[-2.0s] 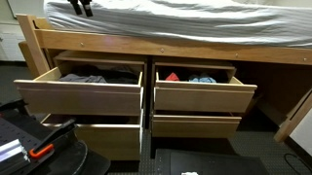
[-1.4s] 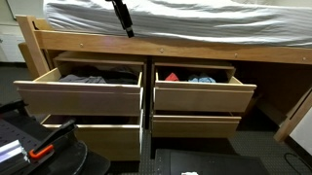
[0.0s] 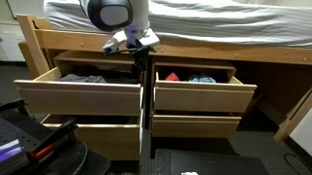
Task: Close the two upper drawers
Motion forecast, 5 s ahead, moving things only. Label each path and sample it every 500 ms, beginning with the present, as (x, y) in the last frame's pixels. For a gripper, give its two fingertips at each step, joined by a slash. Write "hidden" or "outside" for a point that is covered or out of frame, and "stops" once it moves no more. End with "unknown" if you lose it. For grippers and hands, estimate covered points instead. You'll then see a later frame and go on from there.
wooden drawer: (202, 93) (202, 93) (202, 93) (202, 93) (202, 93) (202, 93) (202, 93) (202, 93) (201, 91) (198, 88) (197, 86)
gripper: (140, 82)/(144, 70) (142, 88)/(144, 76) (169, 99)/(170, 87) (184, 105)/(187, 92) (186, 104)/(188, 91) (184, 115)/(183, 103) (186, 116)/(183, 104) (173, 108)/(168, 97) (178, 97)/(172, 86) (170, 91)/(166, 80) (168, 92)/(164, 81)

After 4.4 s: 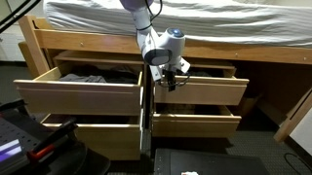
wooden drawer: (198, 88) (197, 86) (197, 86) (195, 83) (194, 81) stops
gripper: (170, 91)/(166, 80) (169, 91)/(165, 80) (164, 95)/(160, 84) (170, 87)/(164, 78) (170, 81)/(164, 71) (170, 81)/(164, 72) (178, 84)/(173, 76) (174, 73)/(169, 66) (174, 77)/(168, 71) (175, 100)/(170, 92) (165, 109)/(157, 99)

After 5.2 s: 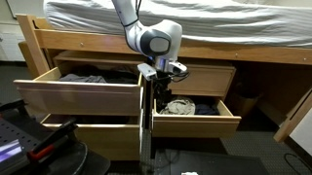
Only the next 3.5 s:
wooden drawer: (83, 92) (83, 92) (86, 89) (88, 87) (91, 85) (94, 82) (97, 79) (98, 77)
gripper: (163, 108)/(156, 99) (155, 109)/(147, 102) (135, 109)/(127, 104) (137, 108)/(129, 103) (135, 108)/(128, 101) (134, 97)/(125, 92) (131, 86)/(120, 83) (130, 86)/(120, 83)

